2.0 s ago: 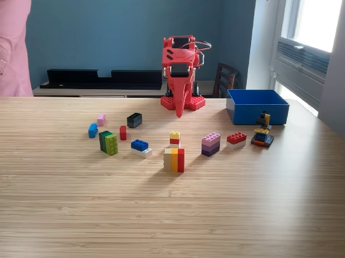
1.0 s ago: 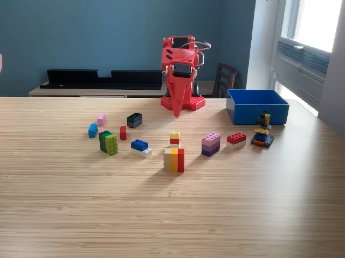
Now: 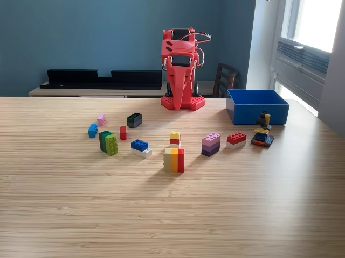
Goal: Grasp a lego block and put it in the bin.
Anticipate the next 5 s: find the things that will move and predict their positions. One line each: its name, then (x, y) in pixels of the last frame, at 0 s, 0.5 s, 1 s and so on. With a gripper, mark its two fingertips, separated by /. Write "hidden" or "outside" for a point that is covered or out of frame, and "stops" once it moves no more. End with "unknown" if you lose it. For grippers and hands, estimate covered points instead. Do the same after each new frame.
yellow, red and white lego stack: (175, 140) (175, 140) (175, 140) (175, 140) (177, 141) (181, 109) (199, 93) (226, 98) (253, 103) (251, 108) (251, 109)
gripper: (177, 110)/(177, 106) (184, 100)/(180, 98) (181, 123)/(175, 128) (177, 139)/(170, 145) (179, 147)/(177, 149) (176, 133)/(175, 136) (229, 78)/(231, 78) (253, 88)/(257, 88) (251, 98)/(263, 102) (259, 87)/(273, 91) (233, 90)/(233, 90)

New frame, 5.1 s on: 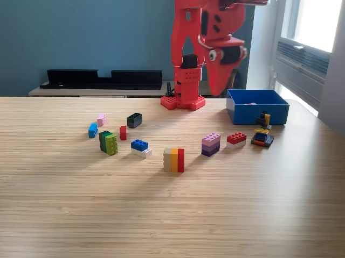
red and white lego stack: (236, 140) (236, 140) (236, 140) (236, 140) (236, 140) (236, 140) (236, 140) (232, 138) (225, 128) (266, 73) (260, 88)
gripper: (217, 95)/(217, 95) (196, 120)/(196, 120) (196, 125)/(196, 125) (193, 128)/(193, 128) (217, 122)/(219, 123) (228, 121)/(242, 126) (228, 136)/(243, 147) (230, 143)/(232, 146) (223, 134)/(225, 136) (265, 80)/(269, 80) (269, 86)/(274, 86)

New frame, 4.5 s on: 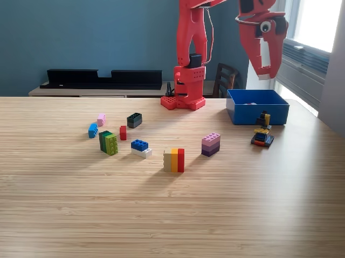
red and white lego stack: (266, 73) (260, 88) (255, 104) (254, 107) stops
gripper: (265, 80)/(269, 80) (269, 86)/(274, 86) (259, 90)/(280, 94) (259, 90)/(268, 92) (239, 95)/(239, 95) (218, 105)/(218, 105) (218, 116)/(218, 116) (194, 119)/(194, 119) (147, 115)/(147, 115) (115, 101)/(100, 100) (114, 120)/(94, 123)

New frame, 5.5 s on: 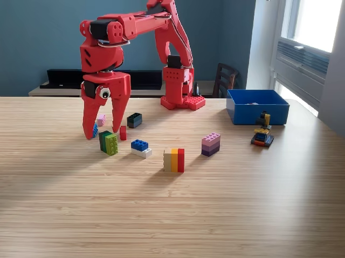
green lego stack: (108, 143) (109, 143) (112, 130) (132, 107) (240, 72) (273, 74) (272, 104) (272, 110) stops
gripper: (113, 135)/(93, 140) (113, 151)/(98, 156) (114, 151)/(109, 153) (126, 110)/(122, 111) (244, 81)/(247, 81) (271, 81)/(275, 81) (271, 87)/(293, 91) (264, 91)/(265, 92) (219, 109)/(219, 109) (207, 121)/(207, 121) (178, 121)/(178, 121)

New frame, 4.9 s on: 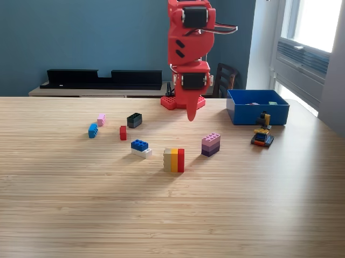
light blue lego brick: (93, 131) (93, 131) (93, 131) (93, 131) (93, 131) (93, 131) (93, 131) (93, 131) (96, 130) (115, 106) (233, 82)
gripper: (190, 122)/(190, 122) (128, 115)/(127, 115) (103, 108)/(82, 110) (92, 105)/(71, 105) (99, 114)/(79, 115) (100, 122)/(81, 124) (98, 127)/(80, 130) (97, 130)/(86, 133) (97, 130)/(94, 130) (113, 107)/(110, 108) (237, 83)/(238, 83)

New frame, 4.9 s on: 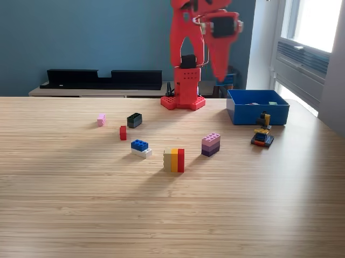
light blue lego brick: (225, 80) (266, 89) (265, 106) (265, 106) (265, 106) (265, 106) (265, 106) (265, 106) hidden hidden hidden
gripper: (218, 83)/(219, 83) (264, 92)/(267, 92) (262, 93)/(280, 99) (241, 99)/(241, 99) (214, 102)/(214, 102) (184, 101)/(184, 101) (206, 99)/(206, 100) (244, 97)/(270, 104) (241, 120)/(267, 133) (248, 133)/(274, 147) (254, 133)/(265, 139)

